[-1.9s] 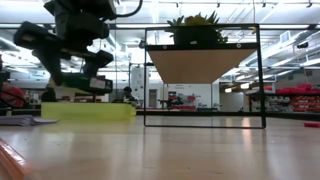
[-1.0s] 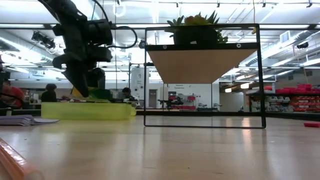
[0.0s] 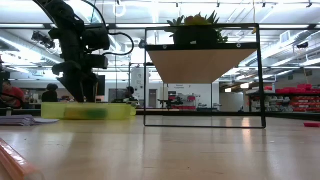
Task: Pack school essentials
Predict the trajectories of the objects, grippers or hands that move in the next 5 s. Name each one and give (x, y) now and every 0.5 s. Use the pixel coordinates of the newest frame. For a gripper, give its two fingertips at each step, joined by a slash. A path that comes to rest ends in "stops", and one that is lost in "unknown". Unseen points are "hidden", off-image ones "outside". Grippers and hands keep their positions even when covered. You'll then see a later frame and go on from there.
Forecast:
robot's left gripper: (92, 103)/(82, 103) (94, 87)/(83, 85) (95, 75)/(70, 69) (89, 60)/(48, 48) (82, 40)/(25, 12) (50, 24)/outside (27, 25)/outside (9, 35)/outside (3, 37)/outside (3, 39)/outside (29, 93)/outside

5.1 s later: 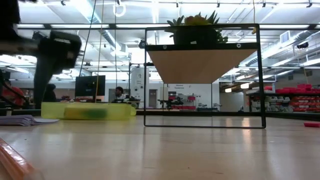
orange pencil: (9, 157) (9, 157) (9, 157) (9, 157) (9, 157) (7, 155) (4, 152) (1, 150) (46, 85) (73, 75) (91, 88)
robot's left gripper: (34, 105)/outside (63, 114)/outside (47, 101)/outside (36, 116)/outside (21, 150)/outside outside outside (7, 152)/(2, 153) (55, 78)/(53, 78) (80, 77)/(79, 77) (105, 89)/(105, 89)

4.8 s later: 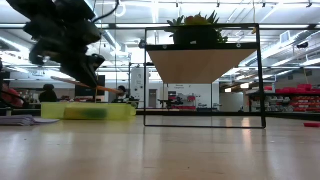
orange pencil: (88, 85) (95, 91) (93, 98) hidden hidden hidden hidden hidden hidden hidden hidden
robot's left gripper: (98, 87)/(97, 87) (106, 93)/(106, 93) (103, 100)/(103, 100) (104, 99)/(102, 101) (106, 86)/(99, 86) (67, 89)/(53, 88) (64, 97)/(51, 100) (50, 101)/(34, 105) (40, 115)/(21, 123) (40, 115)/(22, 123) (36, 117)/(25, 122)

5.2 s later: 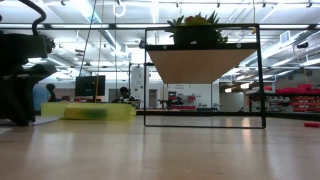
stack of lavender cards: (26, 120) (27, 119) (43, 97) (79, 87) (104, 93) (107, 96) (108, 103) (109, 110) stops
robot's left gripper: (31, 123)/(25, 126) (28, 118)/(28, 118) (50, 80)/(50, 80) (93, 77)/(93, 77) (114, 87)/(114, 87) (117, 93)/(117, 93) (119, 93)/(119, 94) (102, 78)/(99, 80) (80, 94)/(77, 95) (91, 96)/(87, 98) (91, 104)/(86, 109)

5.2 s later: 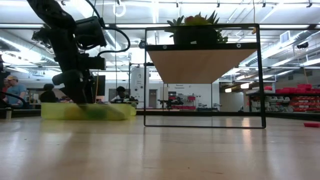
green and yellow crayon box: (86, 112) (83, 112) (78, 111) (73, 110) (71, 113) stops
robot's left gripper: (91, 105)/(85, 110) (92, 102)/(84, 108) (83, 106)/(72, 112) (82, 103)/(70, 107) (82, 101)/(70, 104) (77, 88)/(63, 87) (61, 78)/(3, 65) outside outside outside outside

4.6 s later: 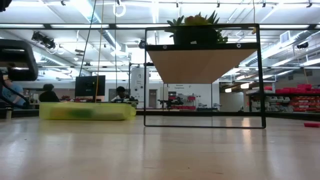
pale pink pen: hidden hidden hidden hidden hidden (101, 84) (100, 94) (99, 102) hidden hidden hidden
robot's left gripper: outside outside outside outside (2, 71)/outside (102, 81)/(101, 82) (112, 92)/(111, 92) (109, 106)/(108, 106) (110, 100)/(108, 102) (86, 84)/(78, 82) (12, 75)/outside

